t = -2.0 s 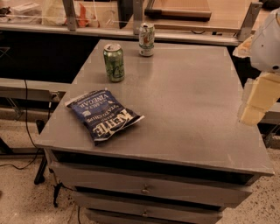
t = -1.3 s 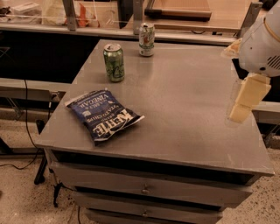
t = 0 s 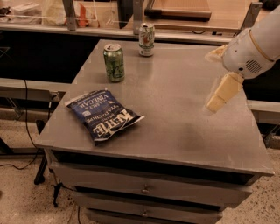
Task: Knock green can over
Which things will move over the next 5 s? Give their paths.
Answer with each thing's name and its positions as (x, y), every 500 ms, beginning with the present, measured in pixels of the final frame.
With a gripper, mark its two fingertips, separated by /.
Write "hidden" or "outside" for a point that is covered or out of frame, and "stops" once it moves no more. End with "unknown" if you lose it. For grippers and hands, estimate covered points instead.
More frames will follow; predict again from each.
robot gripper: (207, 112)/(206, 58) (191, 98)/(197, 48) (169, 89)/(178, 46) (155, 84)/(167, 48) (149, 84)/(160, 49) (136, 83)/(148, 48) (124, 81)/(139, 45) (114, 81)/(130, 47) (109, 80)/(124, 49) (107, 79)/(122, 50) (107, 79)/(123, 50)

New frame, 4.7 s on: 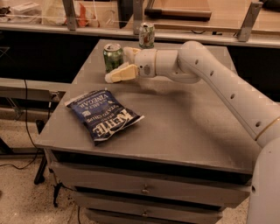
green soda can: (114, 63) (114, 63) (114, 63) (116, 62) (118, 61) (125, 54) (133, 48) (142, 50) (147, 52) (144, 59) (142, 65)
robot gripper: (107, 79)/(122, 50) (107, 76)/(121, 52) (106, 70)/(113, 56) (108, 68)/(115, 56) (111, 67)/(117, 55) (118, 61)/(124, 48) (128, 57)/(132, 44) (139, 60)/(139, 46) (145, 63)/(143, 49) (145, 71)/(141, 55) (147, 77)/(141, 60)

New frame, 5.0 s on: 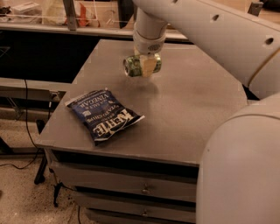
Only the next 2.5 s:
green soda can: (142, 65) (141, 67) (140, 70) (140, 73) stops
robot gripper: (147, 77)/(141, 60) (147, 79)/(140, 62) (146, 81)/(139, 65) (150, 87)/(133, 60) (152, 89)/(131, 56) (154, 89)/(132, 52)

